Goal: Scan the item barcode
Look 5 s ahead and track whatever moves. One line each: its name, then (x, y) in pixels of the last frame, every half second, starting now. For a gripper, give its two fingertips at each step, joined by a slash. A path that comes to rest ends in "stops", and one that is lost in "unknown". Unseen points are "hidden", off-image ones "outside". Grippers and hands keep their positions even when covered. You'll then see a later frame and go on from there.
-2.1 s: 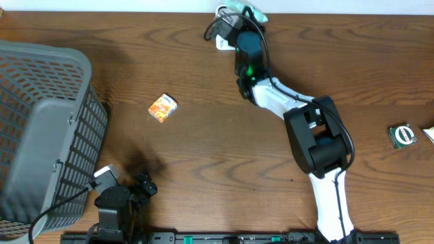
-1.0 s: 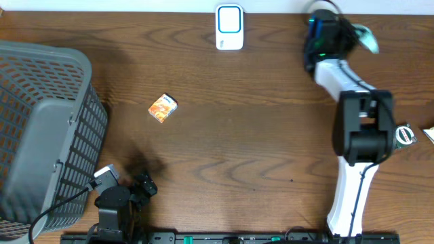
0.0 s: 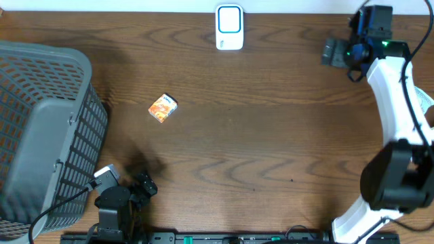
small orange packet: (163, 108) (163, 108) (163, 108) (163, 108) (163, 108) (161, 110) (174, 117) (220, 140) (237, 147) (246, 134) (236, 91)
robot's right gripper: (324, 53)/(357, 58) (203, 83)/(233, 72) (185, 80)/(213, 66) (170, 99)/(192, 86) (158, 94)/(175, 83) (160, 107)/(168, 102) (178, 109)/(178, 109) (225, 132)/(225, 132) (245, 142)/(245, 142) (259, 131)/(259, 131) (241, 89)/(241, 89)

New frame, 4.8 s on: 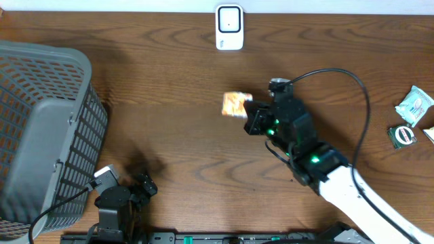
small orange packet: (237, 104) (236, 70) (233, 47) (230, 25) (227, 4) (269, 3) (363, 61) (390, 90) (392, 94) stops
robot's right gripper: (246, 102)/(246, 102) (240, 69)/(240, 69) (248, 18)/(248, 18) (237, 11)/(237, 11) (235, 4)/(235, 4) (275, 8)/(275, 8) (387, 61)/(387, 61) (385, 71)/(410, 91) (406, 20)/outside (397, 101)/outside (378, 177)/(424, 203)

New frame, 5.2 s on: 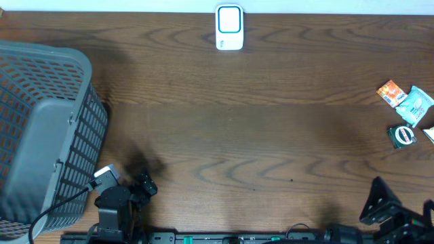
robot's left gripper: (116, 186)/(144, 170) (116, 186)/(144, 170) (116, 186)/(144, 170) (116, 186)/(144, 170) (116, 186)/(144, 170) (113, 165)/(141, 151) (115, 140)/(151, 139) (118, 138)/(155, 140) stops
robot's right gripper: (379, 176)/(427, 197) (352, 135)/(394, 138) (320, 132)/(356, 131) (316, 137)/(350, 138) stops

